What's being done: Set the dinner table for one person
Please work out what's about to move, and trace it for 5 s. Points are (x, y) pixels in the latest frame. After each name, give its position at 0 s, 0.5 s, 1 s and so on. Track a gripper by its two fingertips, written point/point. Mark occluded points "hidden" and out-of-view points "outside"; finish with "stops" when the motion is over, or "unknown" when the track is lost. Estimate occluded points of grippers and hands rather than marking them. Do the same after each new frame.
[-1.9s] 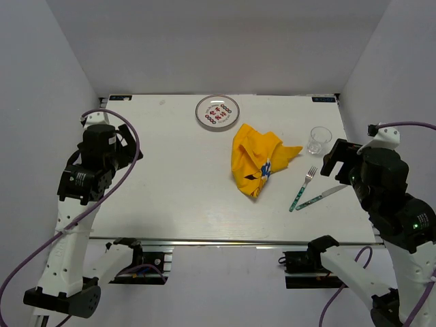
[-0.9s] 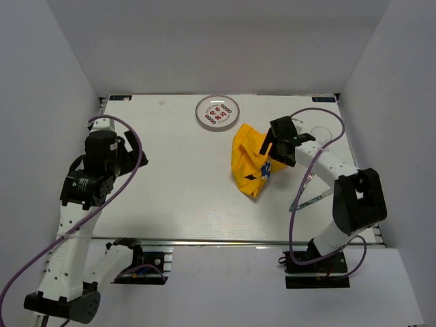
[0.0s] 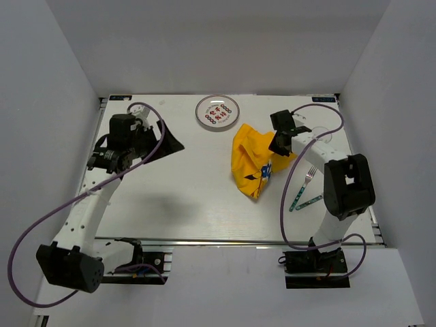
yellow Pikachu placemat: (258, 159) (258, 159) (258, 160) (258, 161) (258, 161) (258, 161) (244, 131) (199, 133) (219, 112) (224, 108) (219, 158)
robot's left gripper: (165, 154)/(183, 147) (215, 154)/(228, 139) (234, 153)/(243, 134) (238, 151)/(244, 133) (244, 149)/(248, 132) (244, 137)/(244, 137) (201, 99)/(201, 99) (120, 88)/(120, 88) (155, 81)/(155, 81) (154, 83)/(154, 83) (138, 179)/(153, 165)
robot's right gripper: (277, 151)/(277, 151) (277, 154)/(277, 154) (276, 155)/(276, 155) (275, 162)/(275, 162) (275, 161)/(275, 161) (275, 161)/(275, 161) (283, 117)/(283, 117) (317, 108)/(317, 108) (296, 74)/(296, 74) (288, 92)/(288, 92) (277, 170)/(295, 174)

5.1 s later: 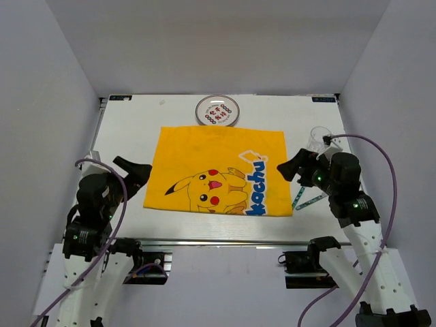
robot's left gripper: (134, 179)/(150, 164) (167, 164)/(183, 151) (165, 181)/(182, 168) (163, 183)/(180, 169) (163, 179)/(180, 166) (162, 176)/(178, 163) (161, 174)/(177, 161) (157, 162)/(175, 149) (155, 160)/(176, 150) (158, 164)/(179, 157) (161, 165)/(181, 159)
robot's right gripper: (278, 166)/(296, 169) (256, 156)/(275, 160) (246, 160)/(265, 161) (243, 158)/(262, 159) (244, 153)/(263, 154) (245, 153)/(264, 155) (245, 152)/(264, 155) (242, 134)/(262, 137) (231, 121)/(245, 127) (231, 112)/(242, 120) (233, 117)/(233, 117)

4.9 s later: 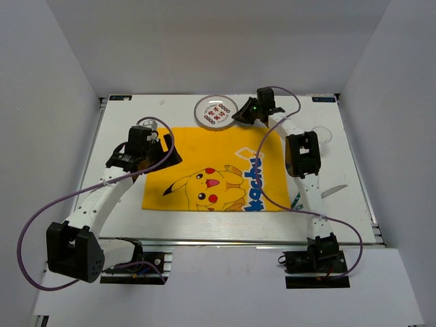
round patterned plate: (216, 112) (218, 114) (224, 117) (224, 153) (220, 163) (216, 168) stops
clear drinking glass: (319, 140) (319, 140) (319, 140) (319, 140) (319, 140) (319, 140) (319, 140) (319, 140) (319, 140) (318, 140) (297, 126)
robot's left gripper: (161, 166)/(181, 159) (161, 163)/(182, 157) (147, 166)/(169, 157) (144, 165)/(166, 155) (145, 165)/(167, 156) (146, 165)/(168, 156) (147, 166)/(168, 156) (147, 167)/(169, 157) stops
robot's right gripper: (233, 117)/(234, 118) (233, 115)/(233, 115) (245, 113)/(245, 113) (245, 158)/(246, 158) (240, 164)/(240, 164) (237, 168)/(237, 168) (237, 154)/(250, 160) (298, 108)/(317, 119) (326, 130)/(341, 140) (326, 146)/(326, 146) (303, 124)/(304, 125)

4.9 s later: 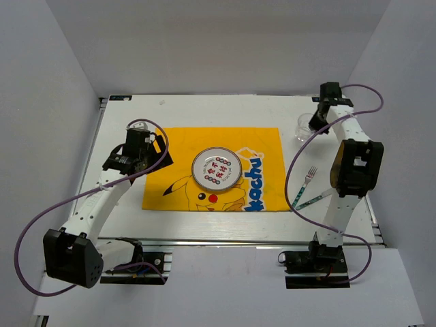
clear drinking glass: (307, 127) (265, 122) (265, 127) (265, 130) stops
green-handled knife: (322, 197) (322, 197) (322, 197) (322, 197) (322, 197) (322, 197) (322, 197) (322, 196) (322, 177) (293, 168) (273, 170)
robot's right gripper: (313, 131)/(315, 132) (273, 125)/(274, 125) (272, 129)/(275, 130) (268, 123)/(287, 128) (306, 172)/(325, 182) (311, 188)/(324, 199) (315, 199)/(320, 205) (319, 199)/(319, 200) (320, 181)/(321, 182) (281, 167)/(283, 167) (272, 182)/(273, 182)

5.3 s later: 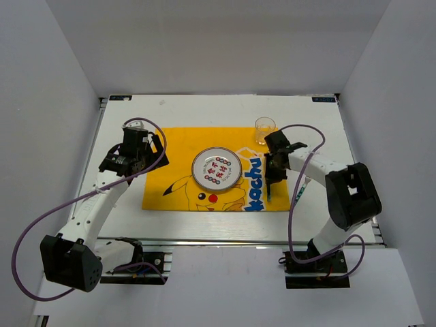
green-handled fork: (303, 189) (303, 189) (303, 189) (305, 187) (299, 178) (236, 150) (181, 161) (173, 172) (171, 173) stops
robot's left gripper: (143, 168)/(165, 160) (143, 168)/(165, 160) (143, 168)/(165, 160) (143, 168)/(165, 160) (145, 168)/(167, 160) (138, 159)/(160, 148) (112, 166)/(133, 149) (111, 173)/(132, 157) stops
robot's right gripper: (268, 182)/(270, 182) (260, 180)/(276, 182) (283, 176)/(303, 185) (300, 191)/(304, 194) (305, 171)/(306, 172) (232, 153)/(234, 153) (174, 169)/(176, 169) (172, 173)/(174, 174) (169, 178)/(171, 178) (168, 178)/(172, 178) (159, 173)/(179, 177)

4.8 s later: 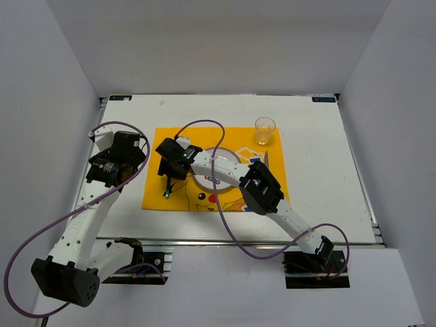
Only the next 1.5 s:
robot's left gripper: (112, 172)/(133, 155) (108, 163)/(130, 145) (94, 153)/(122, 139) (80, 179)/(109, 163)
robot's right gripper: (162, 175)/(176, 178) (170, 167)/(191, 168) (273, 160)/(301, 160) (315, 169)/(344, 170)

